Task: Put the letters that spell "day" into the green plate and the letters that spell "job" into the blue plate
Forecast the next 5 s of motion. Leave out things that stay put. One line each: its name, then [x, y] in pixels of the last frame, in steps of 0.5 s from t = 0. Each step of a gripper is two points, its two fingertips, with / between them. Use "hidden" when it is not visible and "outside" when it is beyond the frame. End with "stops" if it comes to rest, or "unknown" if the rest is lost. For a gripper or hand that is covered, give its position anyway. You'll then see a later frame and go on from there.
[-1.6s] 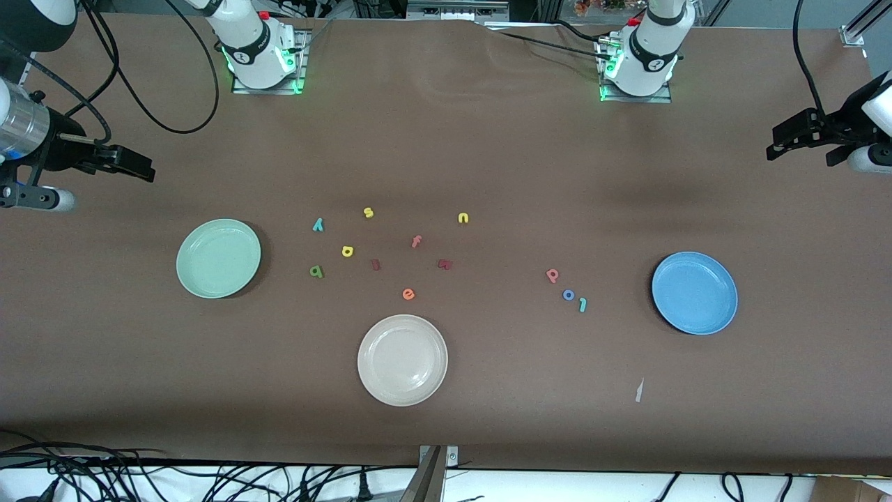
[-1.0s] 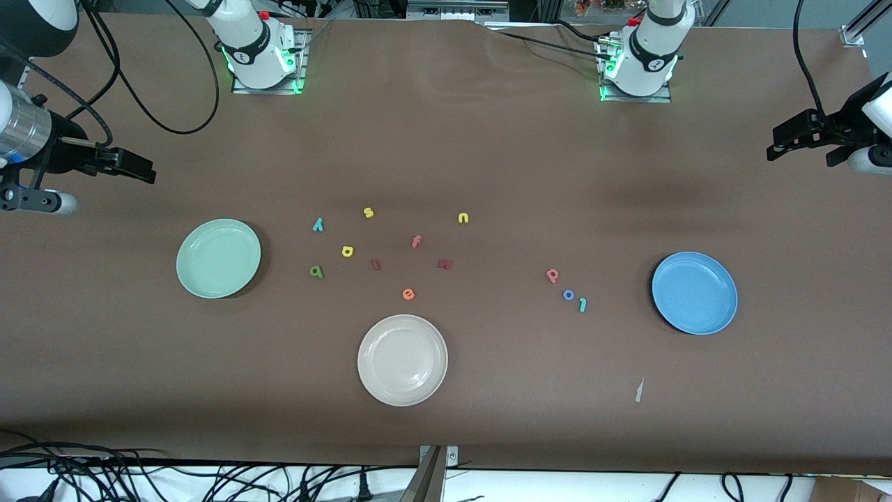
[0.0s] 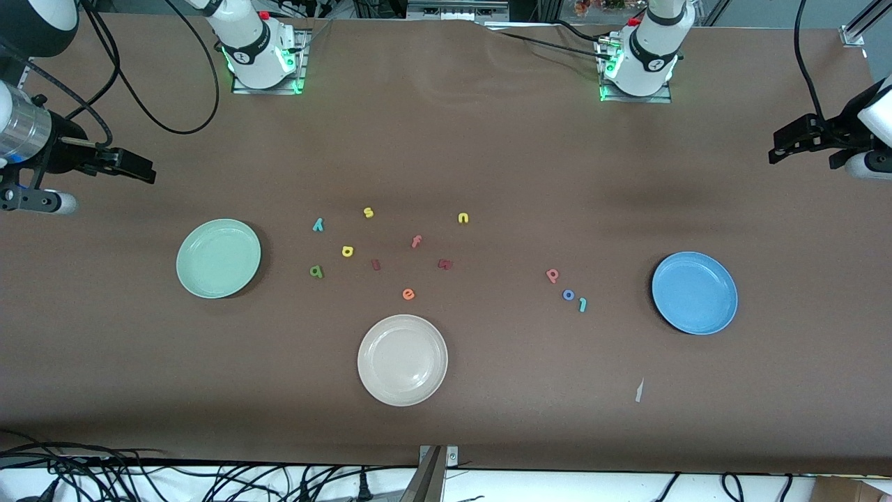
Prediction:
robot's left gripper: [772, 158]/[828, 163] [775, 174]/[832, 180] [768, 176]/[823, 181] [786, 155]/[845, 160] [792, 152]/[851, 157] stops

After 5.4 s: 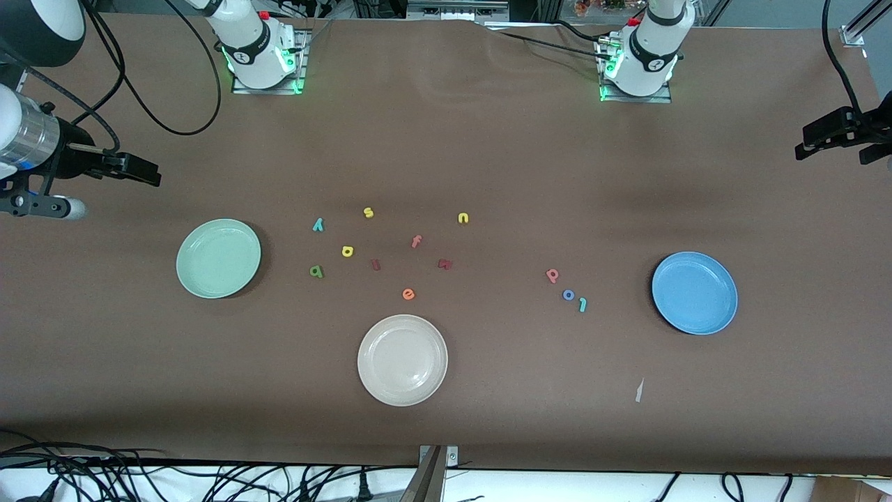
robot's right gripper: [105, 174]/[157, 181] [110, 174]/[162, 181] [133, 173]/[184, 177] [182, 188]/[230, 190] [234, 202]/[277, 203] [269, 207]/[307, 212] [289, 212]/[324, 219] [299, 215]/[331, 223] [302, 223]/[333, 229] [307, 226]/[329, 231] [312, 229]/[323, 231]

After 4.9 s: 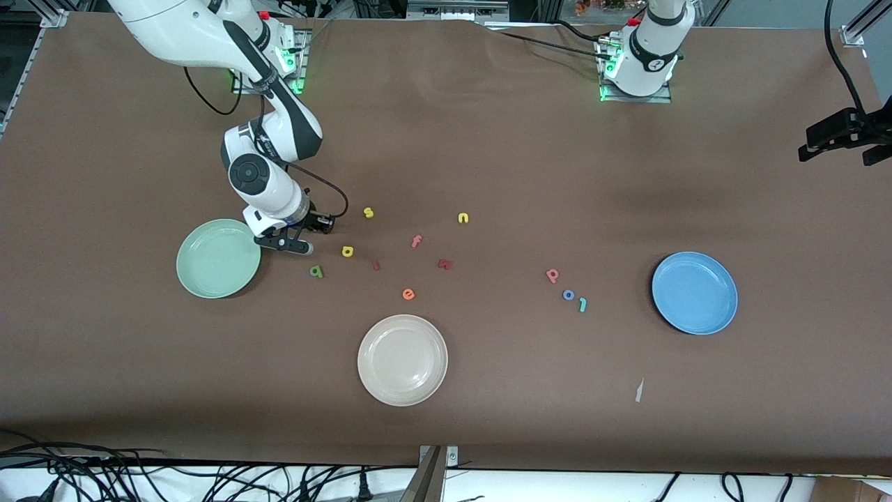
robot's left gripper: [802, 155]/[862, 159] [802, 155]/[862, 159] [802, 155]/[862, 159] [800, 155]/[860, 160] [766, 169]/[820, 177] [651, 235]/[695, 242] [602, 243]/[641, 250] [590, 277]/[627, 283] [576, 308]/[612, 314] [570, 310]/[599, 313] [573, 311]/[596, 314]
robot's right gripper: [311, 228]/[325, 231] [313, 229]/[322, 231] [290, 237]/[300, 239] [226, 257]/[236, 257] [211, 268]/[241, 265] [251, 263]/[289, 265] [277, 265]/[313, 270] [288, 269]/[324, 269] [293, 272]/[328, 267] [296, 271]/[325, 265] [300, 271]/[322, 267]

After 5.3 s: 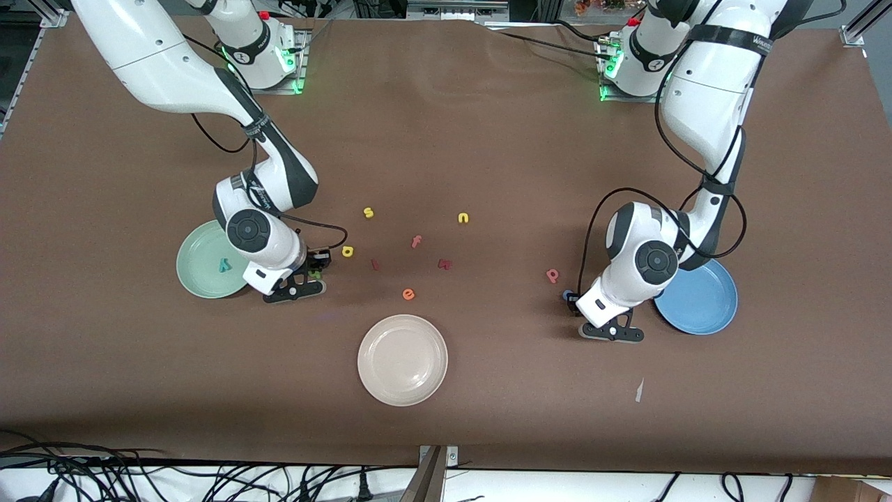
green letter a: [316, 272] [316, 272] [316, 272] hidden hidden hidden [201, 280] stops
robot's left gripper: [576, 312]/[590, 313] [580, 312]/[584, 312] [634, 297]/[638, 298] [704, 287]/[714, 291] [623, 292]/[648, 302] [564, 289]/[589, 295] [557, 286]/[575, 291] [557, 287]/[576, 293] [564, 291]/[574, 294] [644, 296]/[654, 300] [679, 276]/[698, 283]
robot's right gripper: [304, 271]/[319, 268] [306, 271]/[316, 269] [304, 273]/[314, 271] [277, 269]/[288, 268] [224, 263]/[236, 261] [206, 261]/[236, 259] [253, 255]/[292, 259] [312, 252]/[348, 261] [328, 250]/[361, 260] stops

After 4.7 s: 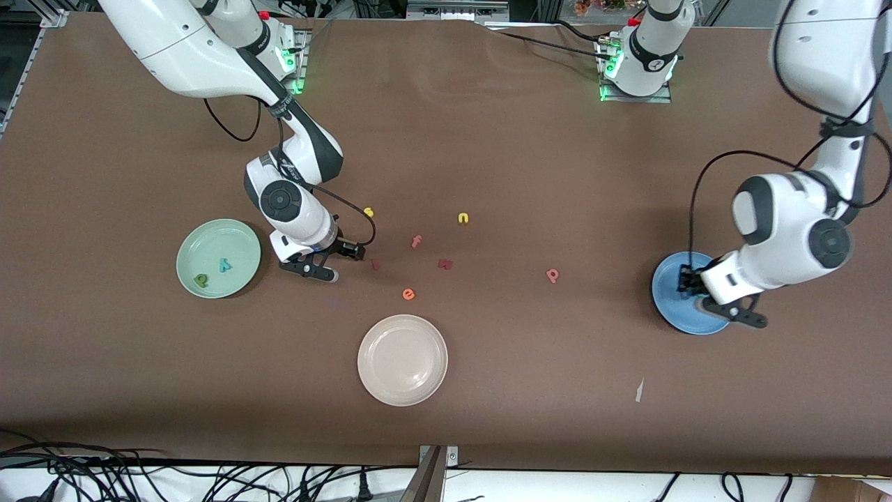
yellow letter d: hidden [347, 251] [347, 251] hidden hidden hidden [222, 272] hidden [222, 278] stops
pink letter b: [552, 276] [552, 276] [552, 276] hidden hidden hidden hidden hidden hidden hidden [673, 298]
robot's left gripper: [681, 287]/[691, 291] [651, 275]/[674, 283] [591, 270]/[614, 272] [555, 269]/[578, 271] [537, 270]/[560, 272] [537, 273]/[560, 275] [545, 276]/[557, 277] [551, 281]/[563, 282] [629, 300]/[642, 303] [680, 289]/[694, 294] [667, 269]/[703, 281]
robot's right gripper: [328, 250]/[356, 257] [335, 249]/[357, 254] [341, 251]/[353, 254] [340, 253]/[350, 256] [298, 257]/[310, 259] [227, 261]/[239, 261] [208, 261]/[236, 258] [225, 237]/[268, 235] [206, 207]/[254, 205] [168, 166]/[225, 165] [141, 156]/[196, 155]

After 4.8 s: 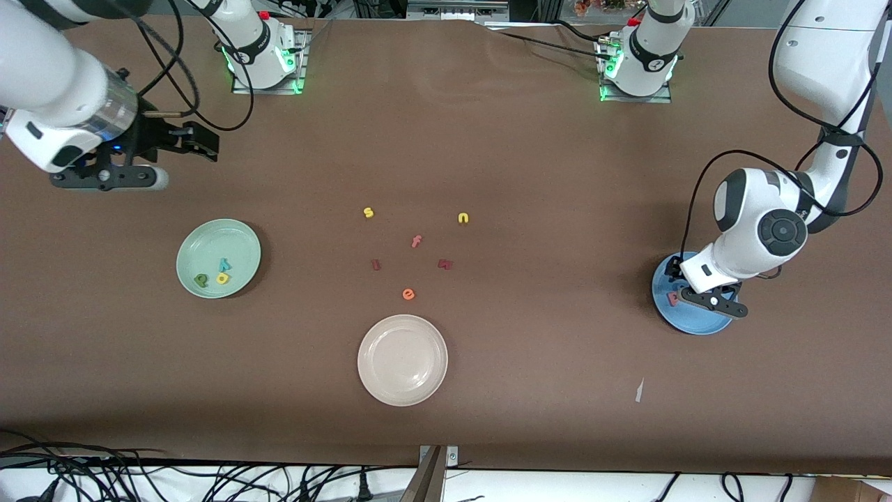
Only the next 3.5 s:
robot's left gripper: [672, 278]/[700, 288] [680, 257]/[720, 268] [714, 220]/[763, 231] [769, 143]/[830, 151] [774, 118]/[832, 128] [781, 132]/[838, 141] [791, 142]/[849, 150] [798, 142]/[856, 149]
robot's right gripper: [157, 157]/[211, 156] [114, 153]/[169, 154] [98, 163]/[153, 159] [98, 172]/[153, 168] stops

